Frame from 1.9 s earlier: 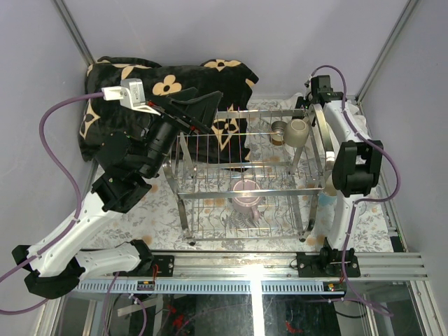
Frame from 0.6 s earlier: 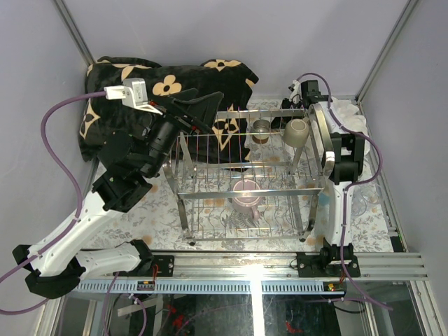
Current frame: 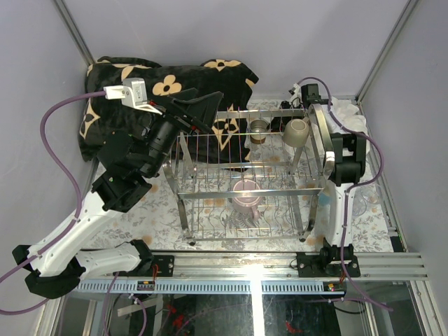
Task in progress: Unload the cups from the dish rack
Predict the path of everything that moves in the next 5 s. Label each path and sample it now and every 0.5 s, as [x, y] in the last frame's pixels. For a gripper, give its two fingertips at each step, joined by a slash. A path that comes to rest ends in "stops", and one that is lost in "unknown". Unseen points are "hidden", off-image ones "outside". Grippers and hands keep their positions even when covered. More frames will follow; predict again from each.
left gripper: [223, 93]/[197, 90] [228, 90]/[200, 86] [233, 86]/[203, 82] [274, 105]/[253, 89] [291, 116]/[269, 104] [308, 126]/[285, 119] [313, 126]/[289, 119] [314, 125]/[290, 119] [313, 125]/[290, 119] [313, 126]/[290, 119] [309, 125]/[286, 118]
right gripper: [269, 131]/[271, 123] [301, 106]/[306, 107] [333, 82]/[340, 92] [333, 93]/[339, 105] [333, 96]/[339, 109] [333, 98]/[340, 112] stops

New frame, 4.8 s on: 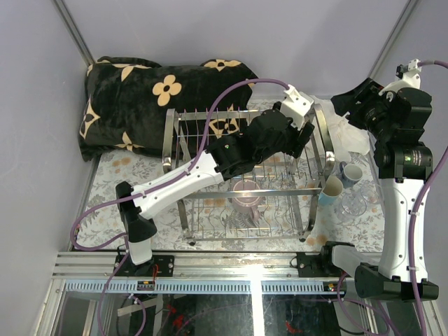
beige mug: hidden [281, 127] [268, 112] [258, 108] [251, 102] [246, 98] [243, 96] [242, 95] [243, 96] [241, 99] [245, 101]
left gripper: [313, 126]/[290, 120] [301, 124]/[277, 116] [281, 115]/[255, 98] [270, 111]/[239, 97] [262, 103]/[232, 96] [256, 96]/[227, 94] [252, 92]/[224, 92] [252, 92]/[223, 92] [252, 92]/[224, 92] [250, 96]/[221, 95] [232, 92]/[203, 93]
right gripper: [331, 99]/[338, 113] [331, 99]/[338, 113] [322, 92]/[331, 104] [308, 90]/[315, 95] [285, 102]/[291, 101] [266, 109]/[271, 108] [253, 111]/[258, 109] [247, 108]/[252, 106] [242, 109]/[247, 105] stops

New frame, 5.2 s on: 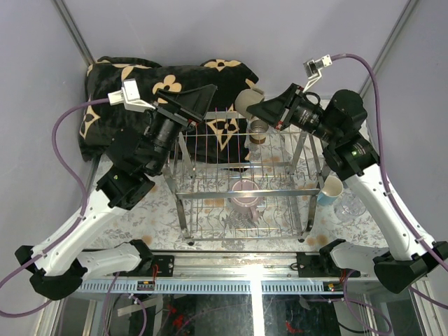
beige mug: [249, 102] [275, 71] hidden hidden hidden hidden [287, 128] [285, 133] [282, 137] [280, 138] [278, 138]
right gripper: [246, 109]/[251, 106] [266, 78]/[273, 74] [276, 88]/[282, 84] [286, 99]/[292, 94] [296, 110]/[301, 105] [292, 122]/[290, 116] [290, 133]/[282, 125] [288, 138]/[281, 129] [287, 143]/[280, 133] [288, 134]/[284, 127] [289, 121]/[290, 117]

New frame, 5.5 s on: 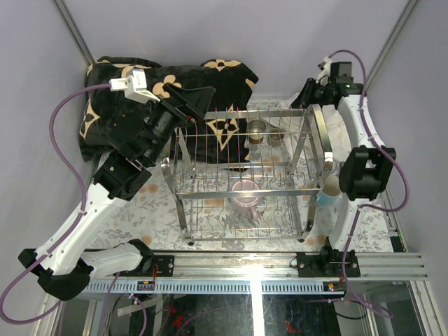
left gripper: [214, 88]/[189, 89] [211, 89]/[185, 88] [208, 91]/[182, 87] [205, 95]/[178, 90] [200, 107]/[173, 105] [200, 109]/[173, 108] [202, 110]/[176, 108] [203, 109]/[177, 107] [204, 107]/[178, 106] stops
right gripper: [291, 106]/[297, 107] [306, 122]/[307, 116] [322, 138]/[318, 125] [329, 154]/[326, 137] [312, 169]/[324, 161] [304, 183]/[315, 172] [305, 186]/[316, 176] [303, 178]/[314, 169] [300, 170]/[312, 162] [302, 168]/[313, 160] [304, 168]/[316, 160]

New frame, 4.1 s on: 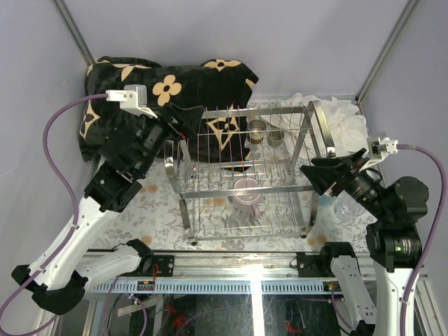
right gripper: [300, 168]/[311, 160] [302, 168]/[314, 160] [304, 170]/[316, 162] [306, 181]/[319, 169] [308, 190]/[321, 177] [303, 200]/[314, 184] [297, 206]/[306, 191] [292, 206]/[300, 193] [289, 200]/[298, 190] [288, 198]/[297, 190] [290, 201]/[299, 193]

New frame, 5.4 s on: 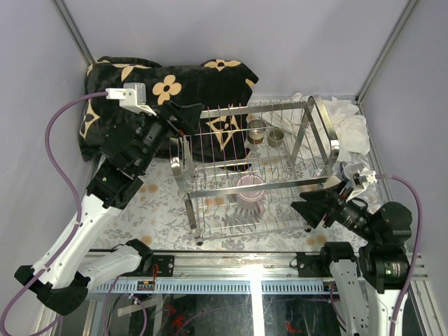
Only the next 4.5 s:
right gripper: [291, 204]/[300, 195] [306, 193]/[319, 185] [331, 178]/[347, 176] [349, 172]/[361, 156] [345, 156]/[362, 134] [335, 150]/[350, 131] [313, 170]/[316, 163] [303, 176]/[301, 167] [295, 177]/[289, 170] [293, 184]/[281, 175]

